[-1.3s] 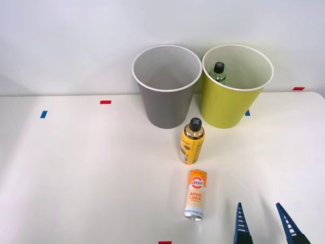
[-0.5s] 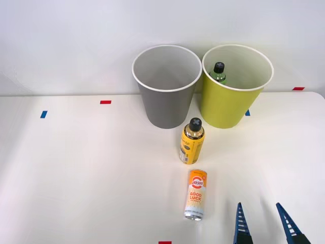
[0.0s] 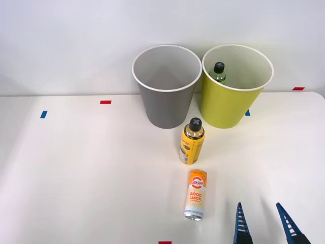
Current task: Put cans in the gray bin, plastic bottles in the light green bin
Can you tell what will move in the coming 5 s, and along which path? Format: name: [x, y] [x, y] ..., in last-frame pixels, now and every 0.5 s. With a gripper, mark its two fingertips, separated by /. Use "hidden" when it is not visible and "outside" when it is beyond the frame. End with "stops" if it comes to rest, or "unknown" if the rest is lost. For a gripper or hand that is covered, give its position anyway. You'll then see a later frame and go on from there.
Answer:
robot's right gripper: [241, 205]/[277, 205] [241, 205]/[277, 205] [241, 205]/[277, 205] [241, 205]/[277, 205] [240, 210]/[275, 210] [241, 202]/[276, 199] [235, 192]/[270, 190] [229, 183]/[260, 180] [225, 187]/[256, 190] [214, 184]/[245, 194] [202, 183]/[232, 193]

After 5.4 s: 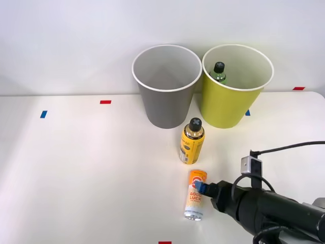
orange and white drink can: [196, 195] [196, 195] [196, 195] [196, 195] [196, 195] [197, 195] [203, 197] [211, 193] [218, 167] [219, 117] [211, 66]
robot's right gripper: [197, 183]/[227, 193] [194, 181]/[224, 191] [192, 187]/[223, 195] [186, 185]/[217, 193] [179, 178]/[208, 187] [188, 179]/[206, 184] [203, 183]/[204, 183] [204, 180]/[205, 180] [221, 168]/[222, 168] [225, 120]/[226, 120] [211, 41]/[212, 41]

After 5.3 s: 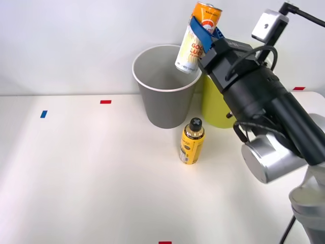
orange and white drink can: [199, 38] [177, 26] [160, 29] [157, 27] hidden hidden hidden hidden hidden hidden hidden
robot's right gripper: [199, 19]/[200, 19] [176, 12]/[176, 12] [159, 15]/[160, 15] [150, 12]/[167, 14] [140, 9]/[174, 14] [155, 1]/[189, 5] [205, 12]/[238, 21] [261, 69]/[291, 80] [279, 121]/[312, 131] [274, 145]/[304, 155] [271, 170]/[310, 174]

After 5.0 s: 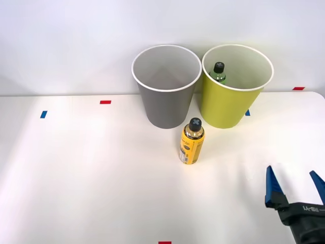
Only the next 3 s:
robot's right gripper: [271, 170]/[310, 174] [254, 184]/[294, 187] [239, 199]/[279, 196] [231, 207]/[270, 203] stops

